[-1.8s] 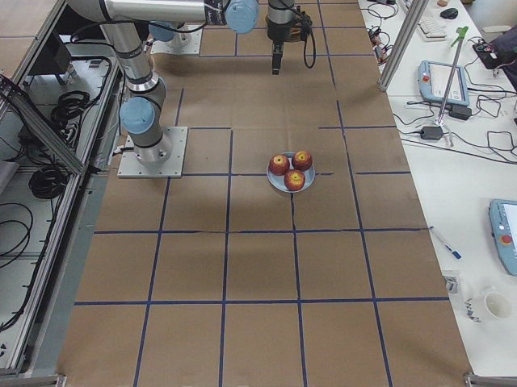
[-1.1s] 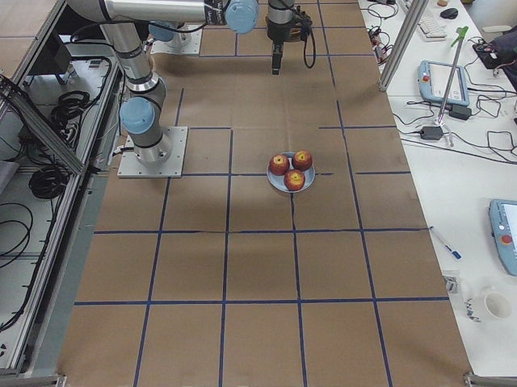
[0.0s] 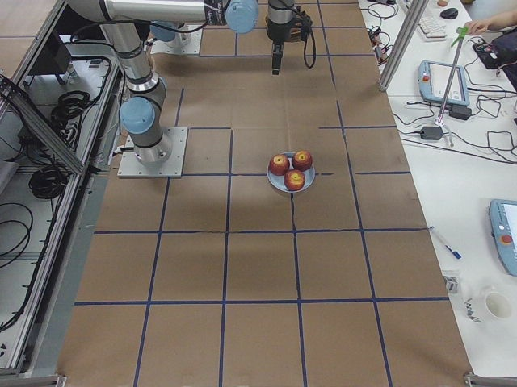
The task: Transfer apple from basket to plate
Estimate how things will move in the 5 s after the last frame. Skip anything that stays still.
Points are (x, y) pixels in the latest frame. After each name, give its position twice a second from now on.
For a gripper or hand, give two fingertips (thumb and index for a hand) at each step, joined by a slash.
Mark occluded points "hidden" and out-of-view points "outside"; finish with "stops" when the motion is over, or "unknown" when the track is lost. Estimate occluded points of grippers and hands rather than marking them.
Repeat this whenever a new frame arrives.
red-yellow apple: hidden hidden hidden hidden hidden hidden (293, 38) (287, 62) (283, 76) (283, 79) (283, 81)
right gripper (far arm): outside outside (288, 23)/(290, 15) (289, 23)/(290, 15) (289, 23)/(290, 15) (289, 23)/(291, 15) (291, 40)/(295, 32) (285, 65)/(288, 58) outside outside outside
human hand: (468, 32)/(464, 27) (467, 32)/(463, 26) (467, 31)/(462, 26) (467, 31)/(462, 26) (467, 31)/(462, 26) (467, 31)/(462, 26) (467, 31)/(462, 26) (467, 31)/(462, 26) (463, 28)/(457, 24) (457, 24)/(448, 20) (450, 20)/(439, 15)

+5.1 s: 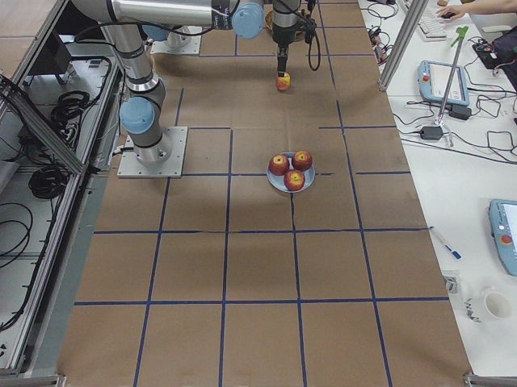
red-yellow apple: (283, 81) (283, 81) (283, 81) (283, 81) (283, 81) (288, 85) (294, 88) (300, 95) (297, 127) (293, 153) (293, 158)
left gripper (near arm): (281, 77)/(282, 69) (284, 74)/(285, 67) (282, 79)/(285, 70) (280, 84)/(284, 74) (278, 89)/(284, 78) (283, 92)/(289, 82) (290, 95)/(295, 85) (296, 102)/(300, 91) (294, 135)/(297, 123) (290, 160)/(293, 148) (297, 160)/(296, 148)
human hand: (448, 19)/(437, 15) (437, 22)/(424, 17) (435, 22)/(422, 17) (434, 22)/(421, 18) (434, 23)/(420, 18) outside outside outside outside outside outside

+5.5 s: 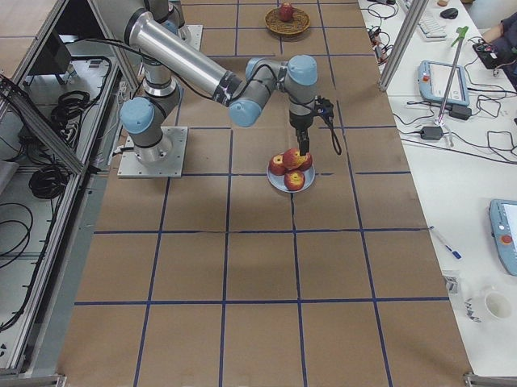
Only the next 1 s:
left gripper (near arm): (305, 156)/(301, 143) (293, 125)/(291, 114) (281, 93)/(281, 85)

